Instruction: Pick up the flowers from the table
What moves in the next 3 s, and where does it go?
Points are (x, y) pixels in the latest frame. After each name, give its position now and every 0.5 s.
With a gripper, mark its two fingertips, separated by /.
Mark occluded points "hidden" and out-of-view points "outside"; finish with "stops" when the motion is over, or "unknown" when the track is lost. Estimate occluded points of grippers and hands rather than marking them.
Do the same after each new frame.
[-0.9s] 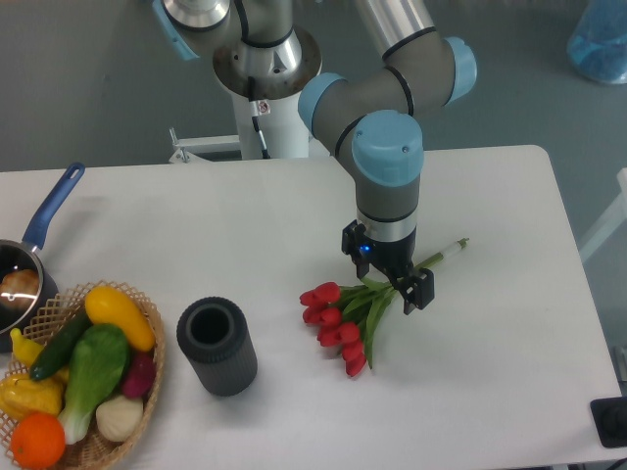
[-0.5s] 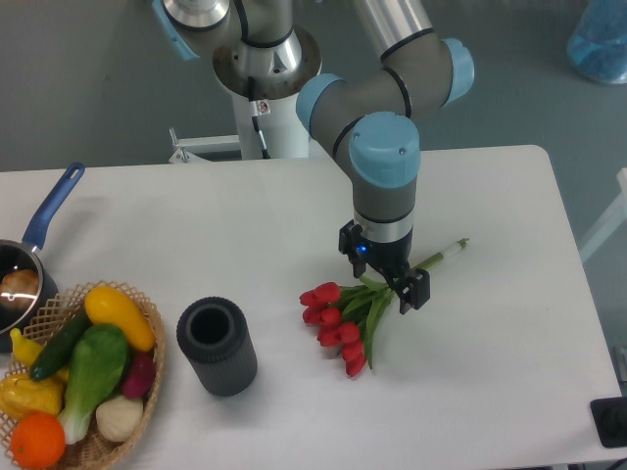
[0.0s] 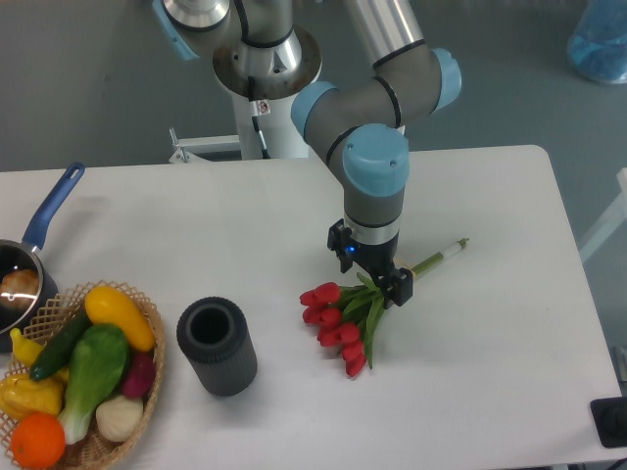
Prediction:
bunch of red tulips: (364, 305) (364, 305) (364, 305) (368, 309) (375, 310) (395, 303) (410, 296)
gripper: (388, 302)/(348, 270) (389, 298)/(351, 265) (398, 315)/(360, 282) (387, 319)/(360, 295) (373, 308)/(373, 308) (405, 297)/(405, 297) (423, 285)/(423, 285)

